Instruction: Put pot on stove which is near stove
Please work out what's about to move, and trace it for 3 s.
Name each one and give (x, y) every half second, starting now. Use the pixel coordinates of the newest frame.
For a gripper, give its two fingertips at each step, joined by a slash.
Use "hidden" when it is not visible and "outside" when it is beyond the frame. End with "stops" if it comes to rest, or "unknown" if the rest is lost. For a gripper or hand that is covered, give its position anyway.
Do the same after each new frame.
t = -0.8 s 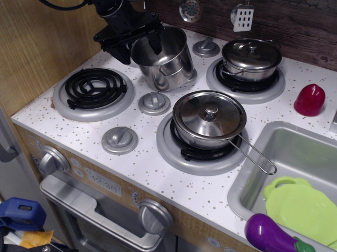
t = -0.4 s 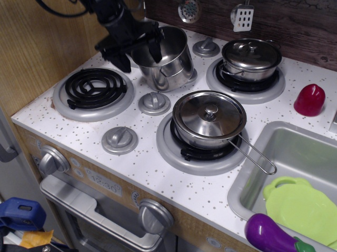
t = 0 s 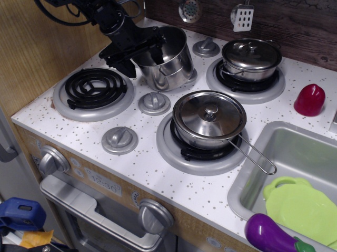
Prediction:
open steel pot: (162, 58) (167, 60) (161, 58) (142, 53) (120, 50) (105, 57) (91, 64)
black robot gripper: (133, 78)/(161, 66) (138, 76)/(153, 70) (131, 71)/(137, 68) (109, 59)/(116, 57) (85, 54)/(93, 52) (71, 56)/(79, 55) (56, 59)/(65, 58)

